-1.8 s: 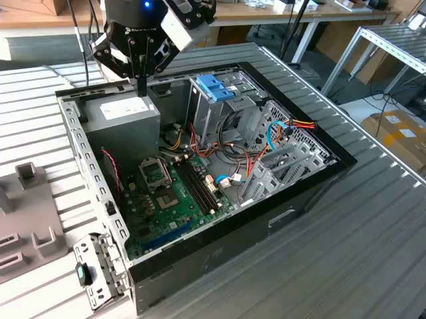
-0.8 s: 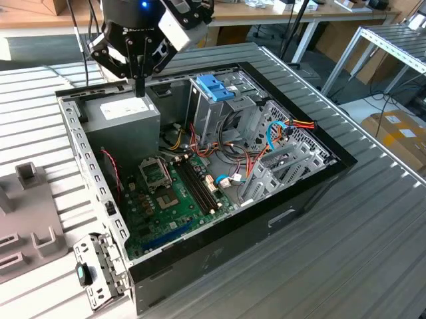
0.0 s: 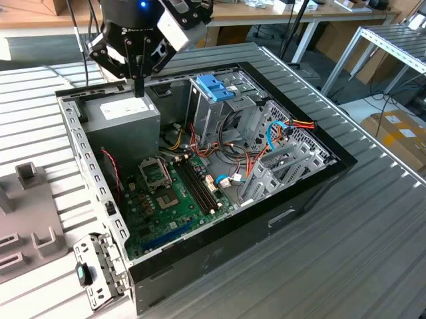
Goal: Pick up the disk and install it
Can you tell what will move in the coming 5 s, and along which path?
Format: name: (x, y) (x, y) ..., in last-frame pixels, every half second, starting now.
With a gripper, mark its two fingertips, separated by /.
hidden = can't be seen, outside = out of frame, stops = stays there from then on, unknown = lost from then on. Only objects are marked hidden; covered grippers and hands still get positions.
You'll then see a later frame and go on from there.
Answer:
gripper: (139, 97)/(138, 97) (138, 97)/(138, 97) (137, 97)/(137, 97) (136, 97)/(136, 97) (135, 97)/(135, 97) (134, 98)/(134, 98) (133, 98)/(133, 98) (132, 98)/(132, 98) stops

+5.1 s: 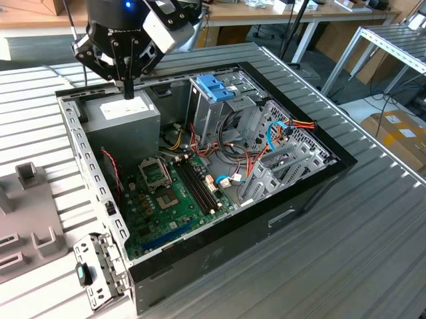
gripper: (128, 99)/(128, 99) (126, 99)/(126, 99) (125, 100)/(124, 100) (123, 100)/(123, 100) (122, 100)/(121, 100) (120, 101)/(120, 101) (119, 101)/(119, 101) (118, 101)/(118, 101) stops

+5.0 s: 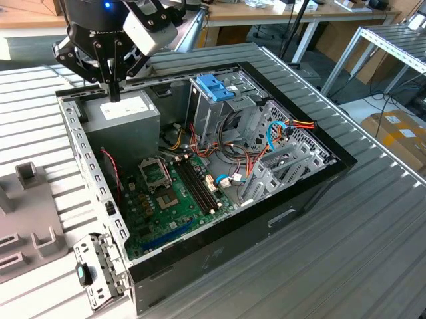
gripper: (115, 102)/(115, 102) (114, 102)/(114, 102) (113, 102)/(113, 102) (112, 102)/(111, 102) (110, 103)/(110, 103) (109, 103)/(108, 103) (108, 103)/(107, 103) (107, 103)/(106, 104) (106, 104)/(105, 104) stops

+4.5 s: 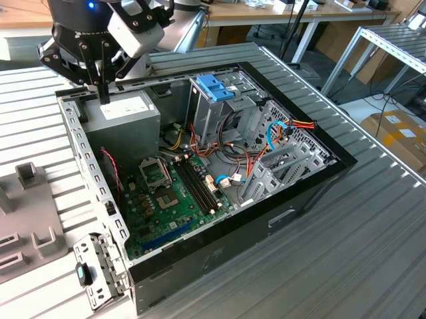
gripper: (105, 104)/(104, 104) (103, 104)/(103, 104) (102, 104)/(102, 105) (101, 105)/(101, 105) (100, 105)/(100, 105) (98, 105)/(98, 105) (97, 106)/(97, 106) (95, 106)/(95, 106) (93, 106)/(92, 107) (91, 107)/(90, 107) (89, 107)/(89, 107)

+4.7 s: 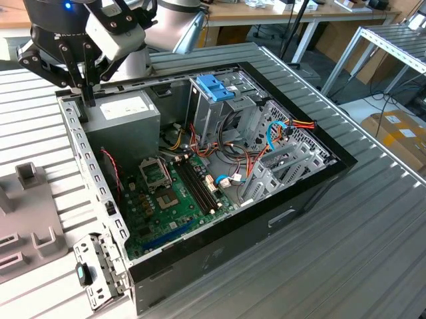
gripper: (90, 107)/(90, 107) (89, 107)/(88, 107) (87, 108)/(86, 108) (85, 108)/(85, 108) (83, 108)/(83, 109) (82, 109)/(81, 109) (80, 109)/(80, 109) (79, 110)/(78, 110) (77, 110)/(76, 110) (75, 110)/(74, 110) (73, 111)/(73, 111)

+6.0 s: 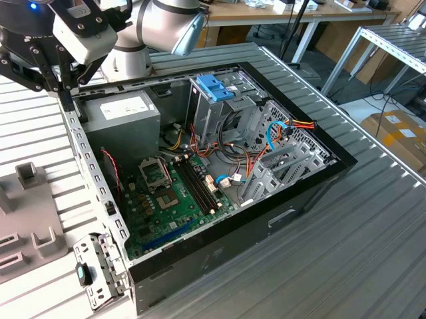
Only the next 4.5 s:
gripper: (70, 111)/(69, 112) (68, 112)/(67, 112) (66, 112)/(66, 112) (65, 113)/(64, 113) (63, 113)/(63, 113) (62, 113)/(61, 113) (60, 113)/(60, 114) (59, 114)/(58, 114) stops

